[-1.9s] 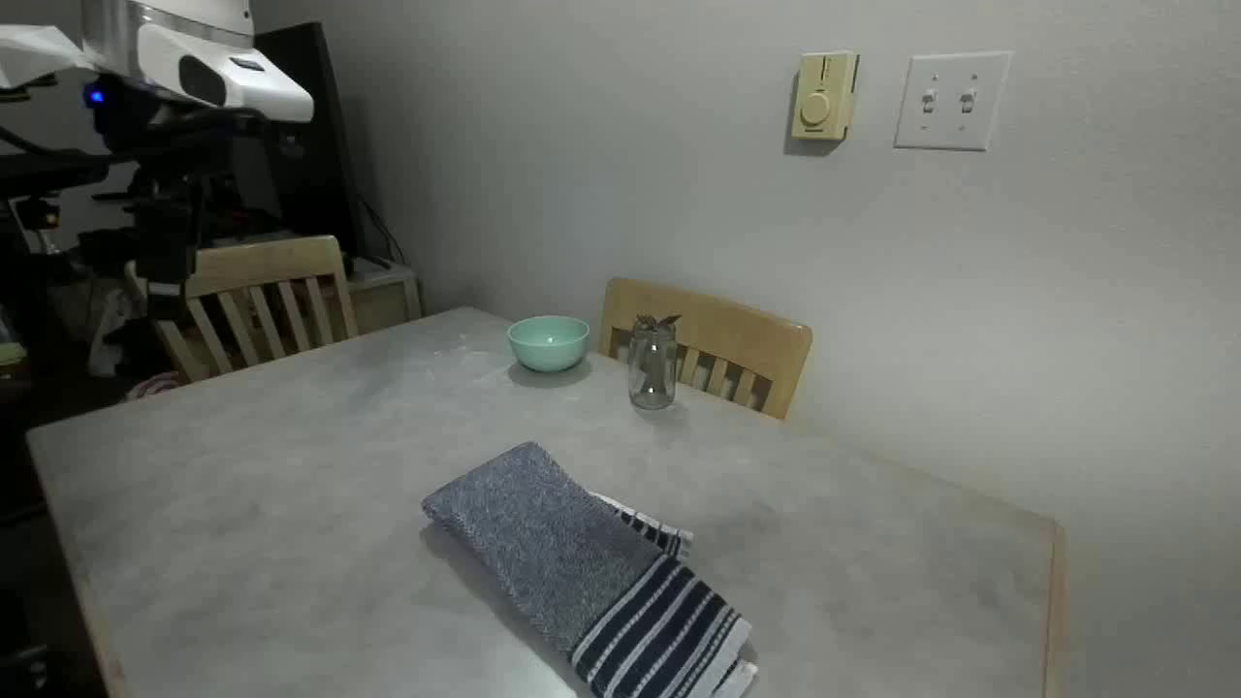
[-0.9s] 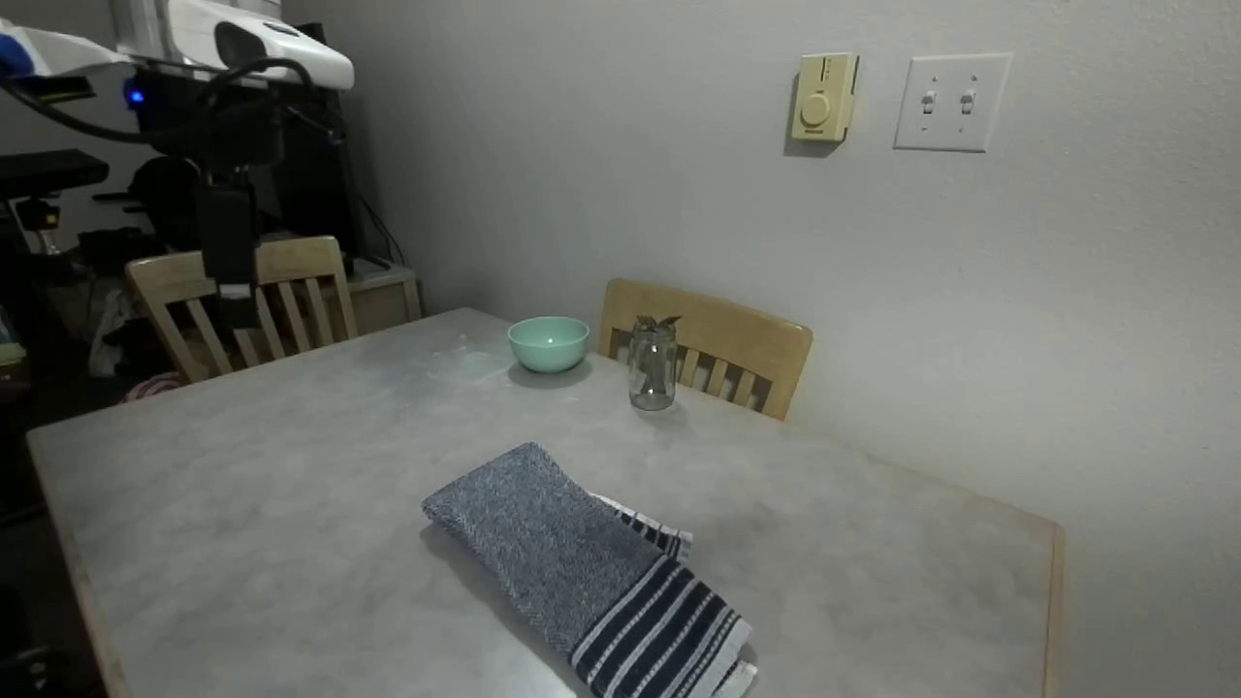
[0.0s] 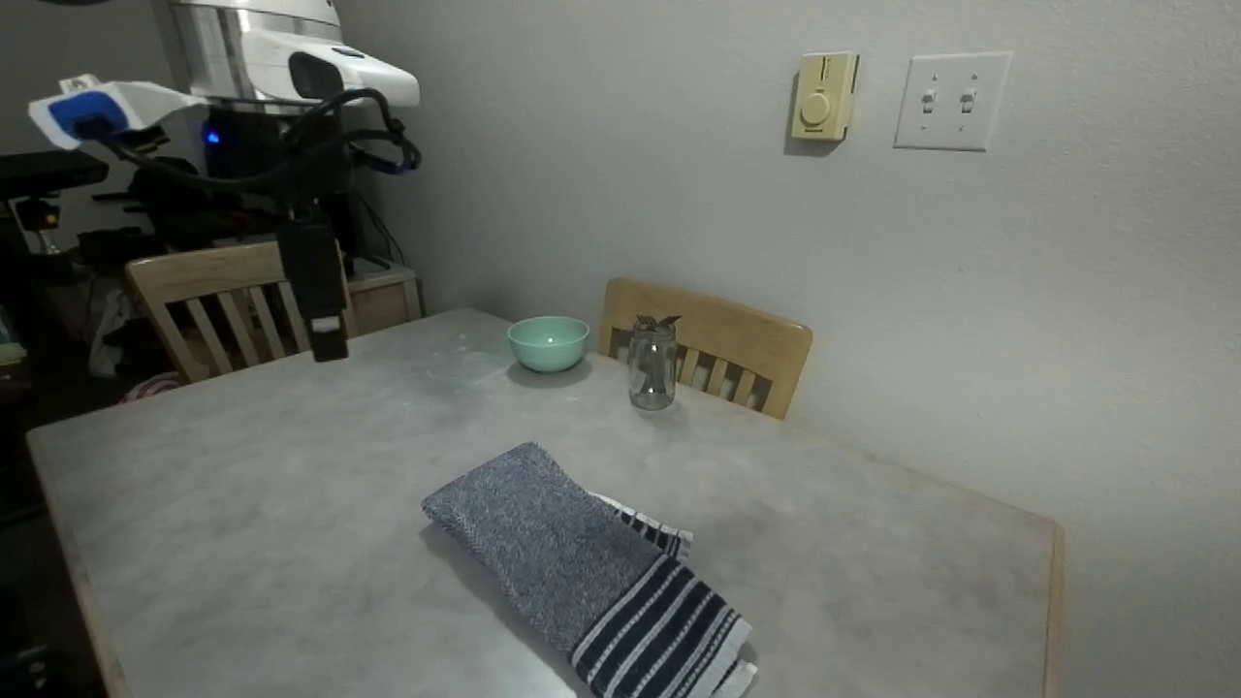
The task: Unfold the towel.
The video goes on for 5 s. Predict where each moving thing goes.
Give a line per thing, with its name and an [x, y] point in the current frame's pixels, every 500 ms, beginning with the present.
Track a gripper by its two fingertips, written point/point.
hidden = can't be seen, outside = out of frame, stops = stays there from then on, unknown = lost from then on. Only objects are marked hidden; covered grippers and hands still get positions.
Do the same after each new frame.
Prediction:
gripper: [338, 354]/[322, 316] [382, 410]/[358, 370] [387, 411]/[362, 372] [446, 430]/[414, 386] [550, 476]/[492, 430] [548, 472]/[491, 427] [545, 463]/[486, 423] [577, 482]/[508, 437] [695, 557]/[596, 498] [718, 575]/[617, 514] [709, 640]/[618, 559]

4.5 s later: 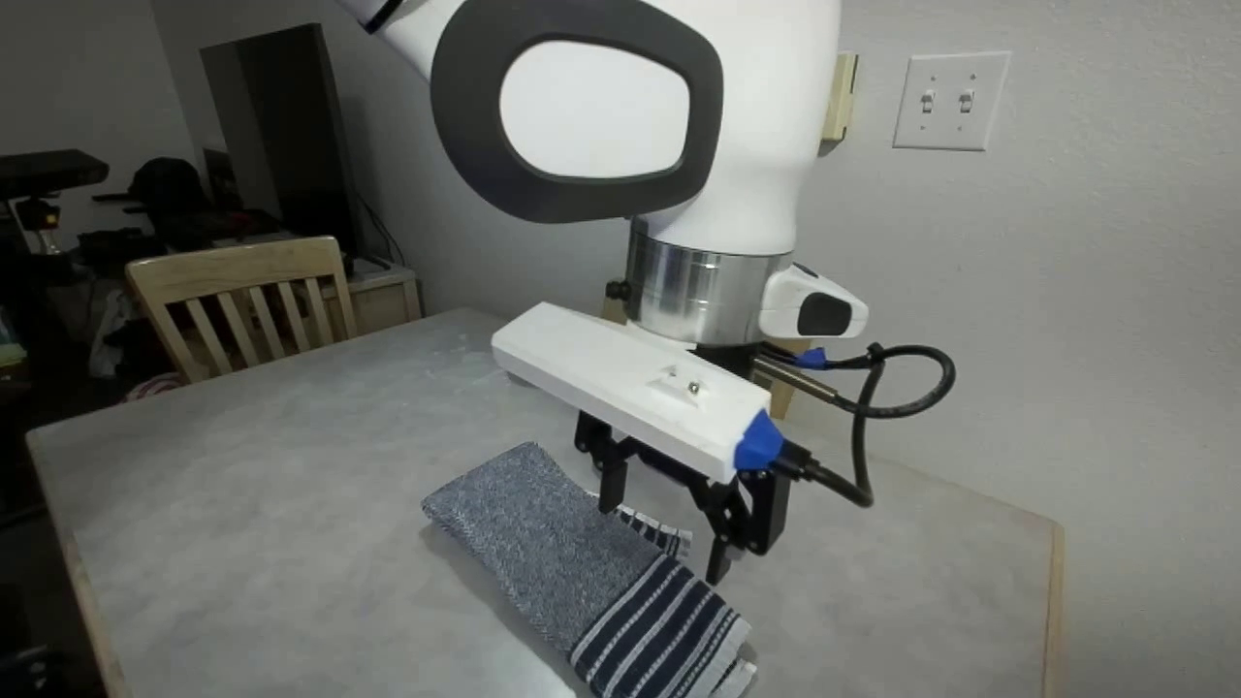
gripper: [717, 575]/[616, 514] [709, 646]/[620, 564] [733, 678]/[653, 588] [749, 670]/[670, 581] outside/[659, 615] outside/[665, 633] outside/[671, 638] outside/[689, 653] outside/[669, 607] [713, 668]/[662, 595] [697, 651]/[679, 624]

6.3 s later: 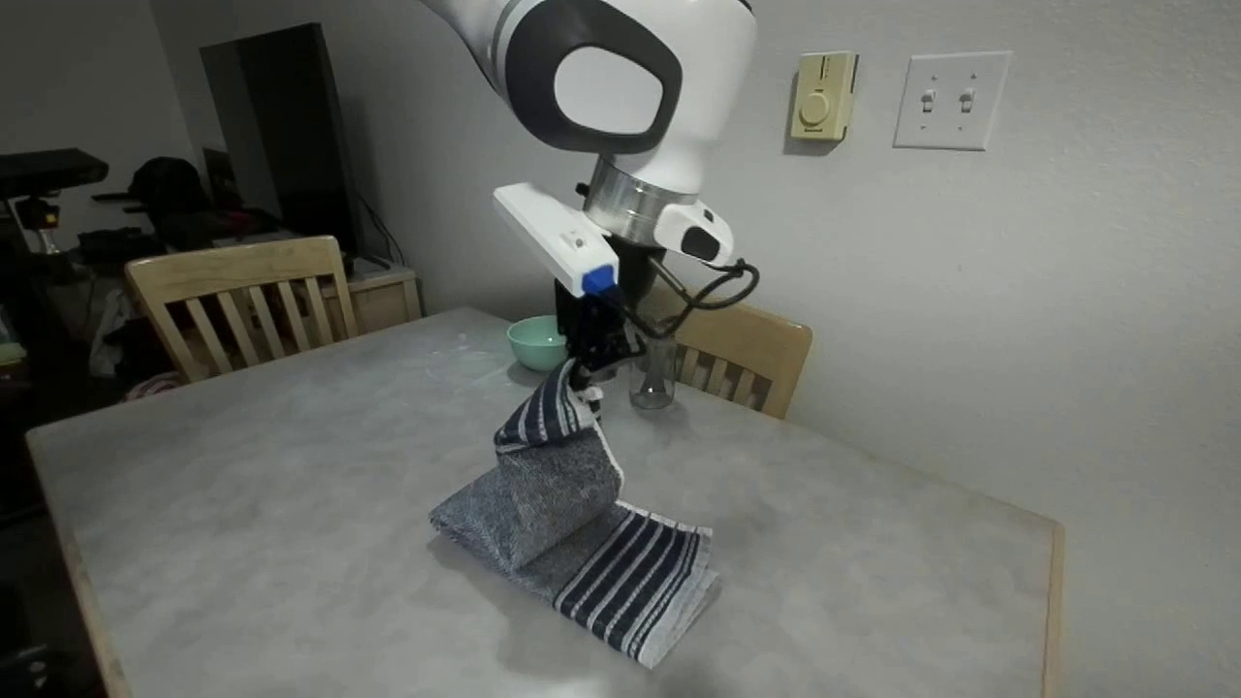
blue-gray striped towel: [578, 529] [563, 515] [542, 504] [538, 509] [536, 517] stops
gripper: [576, 390]/[572, 384] [509, 357]/[505, 353] [461, 331]/[458, 328] [437, 327]/[434, 325] [438, 345]/[425, 335] [447, 332]/[417, 313] [497, 367]/[460, 338] [512, 402]/[476, 365] [512, 405]/[473, 366] [471, 454]/[430, 411] [433, 441]/[392, 398]

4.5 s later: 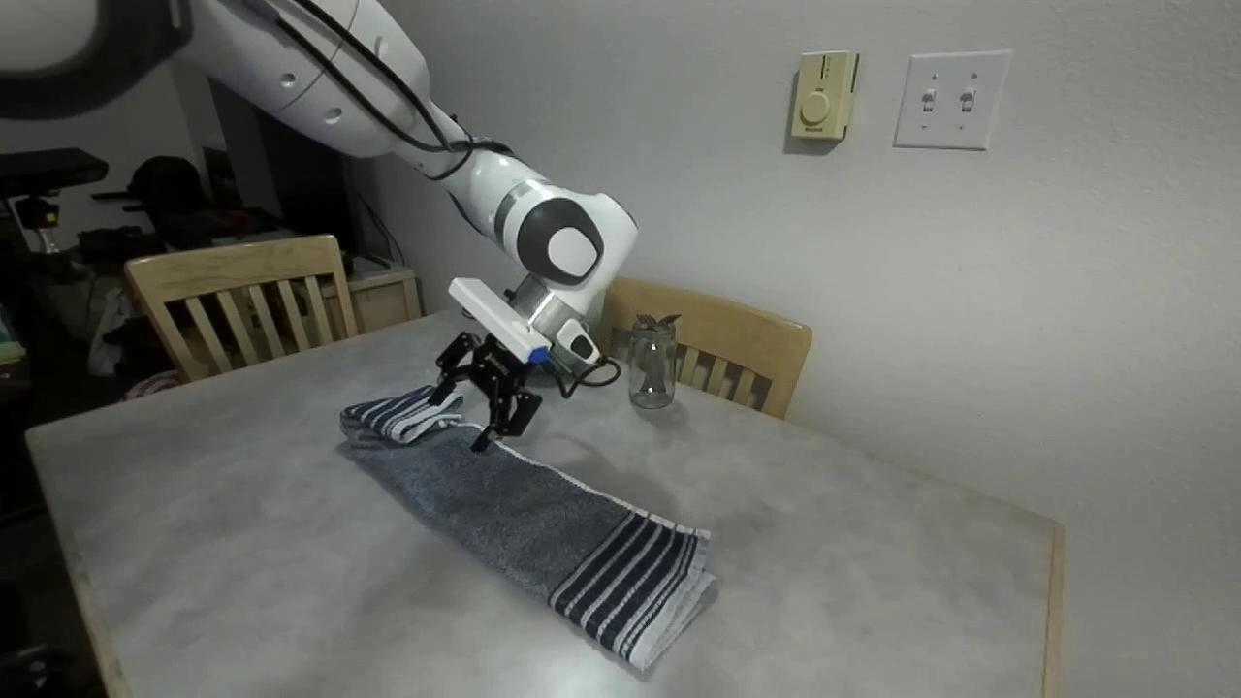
blue-gray striped towel: [535, 520] [535, 520] [535, 520] [535, 520] [535, 520] [535, 520] [535, 520] [534, 519] [529, 516] [519, 507] [510, 500]
gripper: [476, 451]/[435, 409] [434, 445]/[392, 401] [438, 407]/[404, 366] [458, 408]/[428, 369] [454, 413]/[426, 374] [455, 417]/[430, 378] [448, 424]/[425, 384] [442, 424]/[419, 385] [418, 420]/[403, 391] [407, 402]/[402, 391] [401, 393]/[395, 377]

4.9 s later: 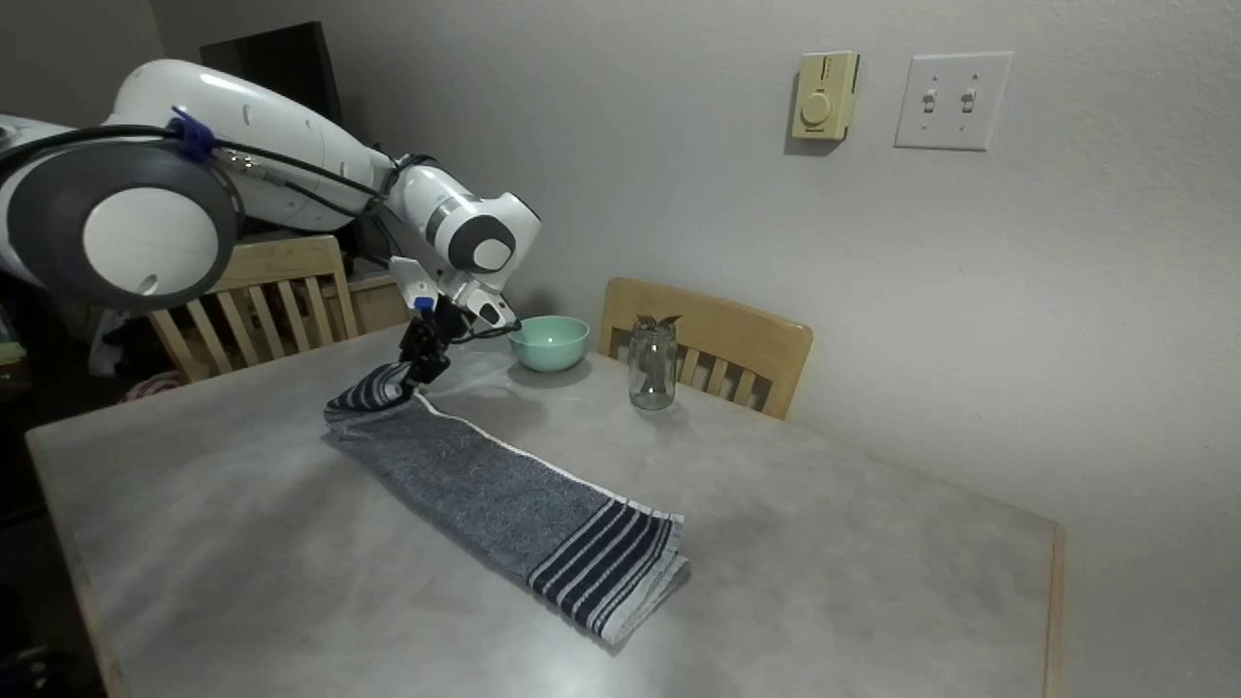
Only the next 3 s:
gripper: [402, 394]/[396, 380] [396, 380]/[381, 355] [381, 371]/[355, 341] [380, 373]/[350, 343] [386, 379]/[354, 350] [384, 415]/[351, 384] [375, 408]/[344, 380]

